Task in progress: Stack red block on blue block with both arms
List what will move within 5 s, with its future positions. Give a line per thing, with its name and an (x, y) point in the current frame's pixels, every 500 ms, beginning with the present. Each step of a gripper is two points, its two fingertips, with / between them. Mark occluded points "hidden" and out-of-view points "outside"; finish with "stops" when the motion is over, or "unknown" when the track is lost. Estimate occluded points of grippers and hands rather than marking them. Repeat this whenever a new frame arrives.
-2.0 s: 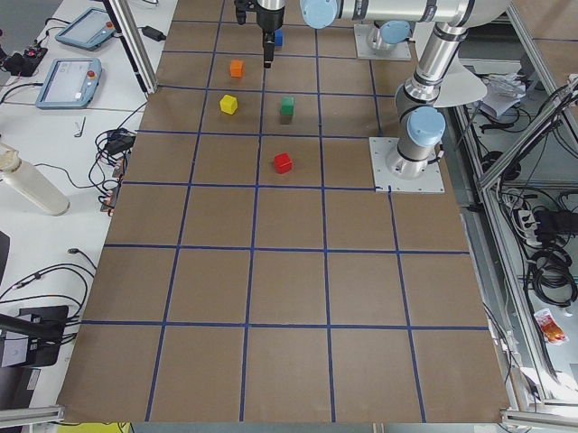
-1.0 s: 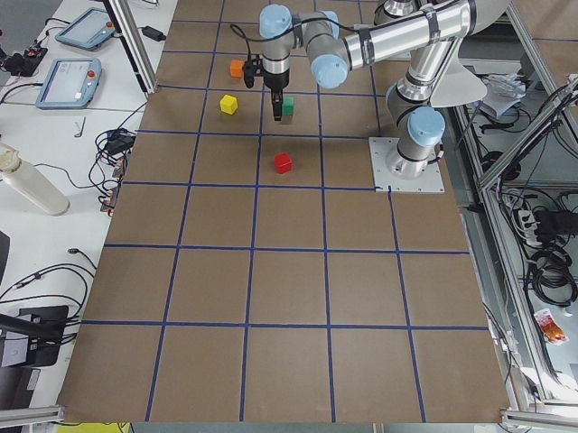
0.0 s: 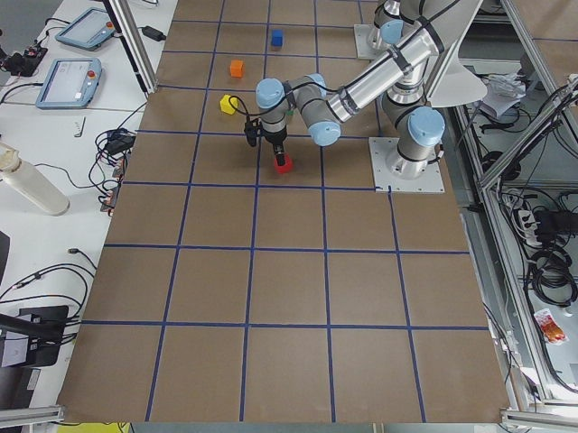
red block: (283, 163) (283, 163) (278, 162) (275, 138) (271, 109) (268, 80) stops
robot's left gripper: (282, 165)/(277, 146) (284, 169)/(278, 151) (281, 167)/(277, 156) (253, 127)/(253, 117) (254, 79)/(254, 69) (265, 77)/(265, 69) (270, 82)/(271, 73) (265, 81)/(265, 67) (253, 90)/(251, 74) (255, 85)/(253, 66) (259, 85)/(257, 65)
robot's right gripper: outside outside outside outside outside outside outside outside (274, 8)/outside (274, 64)/(277, 51) (271, 86)/(275, 73)

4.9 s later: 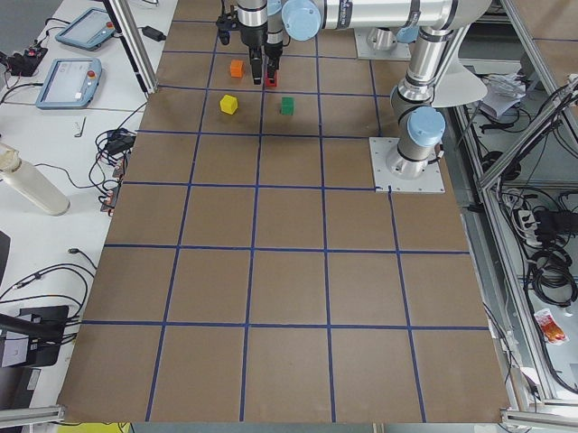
red block: (271, 78) (271, 77) (270, 76) (272, 58) (275, 37) (277, 25) stops
robot's right gripper: (273, 83)/(277, 70) (269, 87)/(273, 75) (269, 80)/(270, 73) (270, 40)/(271, 32) (277, 29)/(277, 22) stops

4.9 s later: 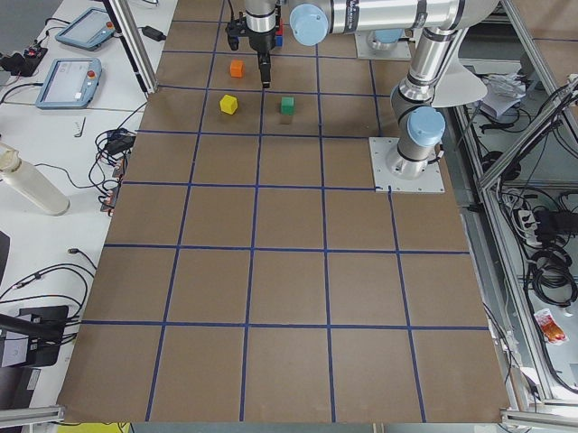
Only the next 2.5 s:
robot's left gripper: (266, 88)/(264, 69) (267, 89)/(265, 69) (267, 89)/(265, 69) (267, 89)/(265, 69) (266, 87)/(264, 67) (268, 75)/(269, 58)
robot's right gripper: (276, 33)/(276, 26) (276, 34)/(277, 27) (276, 33)/(276, 23) (269, 15)/(269, 3) outside outside

